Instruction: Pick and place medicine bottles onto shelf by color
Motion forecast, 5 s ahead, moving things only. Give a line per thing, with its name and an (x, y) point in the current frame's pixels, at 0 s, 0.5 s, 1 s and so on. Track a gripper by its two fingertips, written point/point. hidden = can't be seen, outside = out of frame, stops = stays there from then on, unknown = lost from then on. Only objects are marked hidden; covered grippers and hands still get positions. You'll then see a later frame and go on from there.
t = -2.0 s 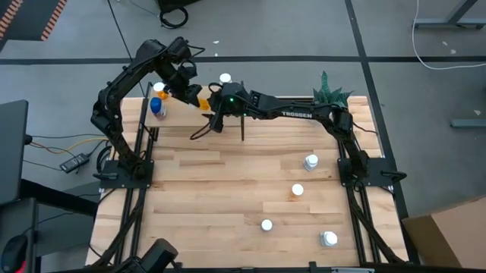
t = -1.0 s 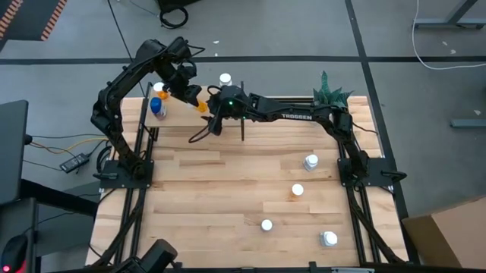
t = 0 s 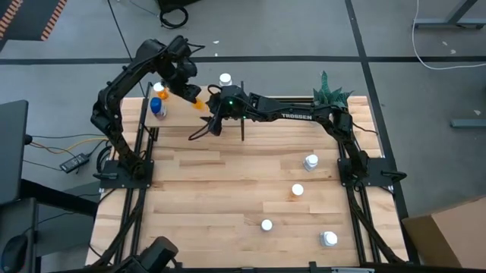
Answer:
orange pill bottle with white cap: (196, 102) (178, 93) (181, 93) (179, 94) (179, 93) (179, 93) (179, 93) hidden (179, 93) stops
robot's left gripper: (188, 99)/(195, 103) (171, 90)/(179, 96) (174, 90)/(182, 96) (173, 89)/(181, 96) (171, 88)/(180, 96) (182, 69)/(193, 76) (205, 92)/(211, 102) (208, 119)/(211, 130) (207, 143)/(208, 153) (183, 154)/(182, 162) (181, 158)/(179, 166)
robot's right gripper: (201, 117)/(207, 103) (199, 123)/(204, 109) (198, 127)/(203, 113) (198, 127)/(203, 113) (198, 127)/(203, 113) (206, 122)/(213, 109) (238, 146)/(243, 133) (249, 188)/(255, 173) (256, 199)/(267, 188) (254, 228)/(267, 218) (256, 231)/(270, 222)

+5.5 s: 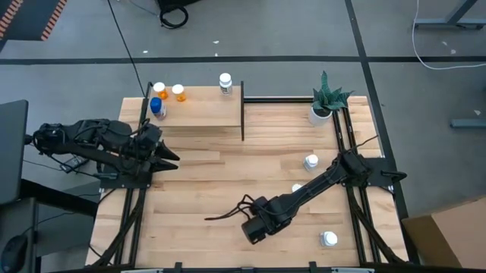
robot's left gripper: (181, 159)/(179, 167) (181, 158)/(179, 166) (181, 158)/(179, 166) (179, 159)/(178, 167) (169, 147)/(167, 155) (170, 144)/(168, 152) (170, 140)/(169, 147) stops
robot's right gripper: (261, 231)/(275, 222) (259, 230)/(273, 221) (260, 231)/(271, 224) (256, 226)/(264, 221) (229, 177)/(236, 172) (229, 157)/(235, 152) (223, 162)/(228, 155) (230, 163)/(235, 156) (241, 167)/(245, 160) (235, 170)/(240, 163) (226, 167)/(234, 156)

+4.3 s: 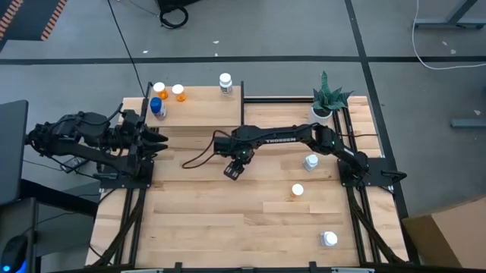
robot's left gripper: (170, 140)/(169, 147) (170, 140)/(169, 147) (184, 146)/(185, 155) (208, 152)/(210, 165) (228, 159)/(229, 175) (233, 156)/(234, 173) (232, 155)/(236, 171) (230, 156)/(235, 171) (230, 158)/(234, 170) (231, 164)/(234, 171) (230, 166)/(234, 177)
robot's right gripper: (239, 170)/(244, 163) (226, 169)/(234, 159) (238, 161)/(246, 149) (249, 155)/(260, 142) (258, 144)/(272, 134) (258, 148)/(271, 137) stops

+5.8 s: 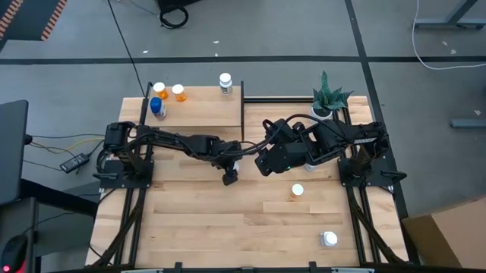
pink bottle with white cap: (234, 165) (232, 165) (229, 165) (227, 165) (215, 158) hidden hidden hidden hidden (178, 112) (179, 111)
robot's left gripper: (232, 161)/(237, 174) (233, 161)/(238, 173) (234, 164)/(237, 172) (225, 165)/(229, 173) (211, 155)/(216, 162) (193, 144)/(201, 149) (172, 124)/(181, 127) (172, 108)/(181, 112) (178, 108)/(187, 113) stops
robot's right gripper: (258, 151)/(271, 139) (258, 151)/(271, 140) (258, 151)/(271, 139) (258, 149)/(271, 137) (258, 147)/(271, 135) (258, 146)/(271, 134) (258, 141)/(271, 128) (257, 136)/(270, 123) stops

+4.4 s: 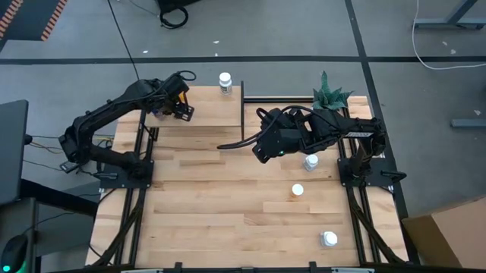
robot's left gripper: (172, 107)/(182, 111) (175, 106)/(185, 110) (174, 102)/(186, 107) (188, 87)/(199, 93) (206, 116)/(211, 126) (206, 130)/(210, 141) (206, 137)/(210, 148) (207, 132)/(212, 143) stops
robot's right gripper: (257, 136)/(270, 123) (257, 136)/(270, 123) (257, 136)/(270, 124) (258, 139)/(271, 128) (271, 179)/(284, 171) (281, 199)/(297, 191) (293, 194)/(307, 185) (294, 192)/(309, 186) (289, 193)/(304, 187) stops

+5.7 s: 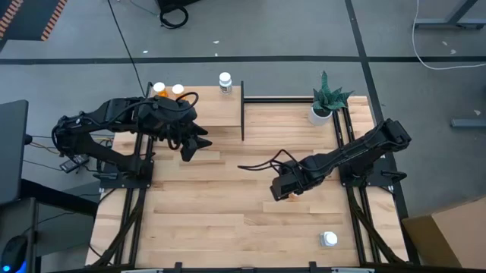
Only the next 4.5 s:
orange pill bottle with white cap: (297, 191) (296, 192) (294, 192) (296, 193) (296, 191) (295, 191) (294, 191) (286, 189) (267, 184) (252, 180)
robot's right gripper: (282, 193)/(296, 188) (281, 194)/(294, 190) (279, 197)/(292, 192) (286, 195)/(299, 190) (290, 190)/(303, 184) (289, 193)/(302, 189) (288, 195)/(301, 190) (289, 195)/(299, 191) (267, 191)/(277, 189) (245, 177)/(253, 176)

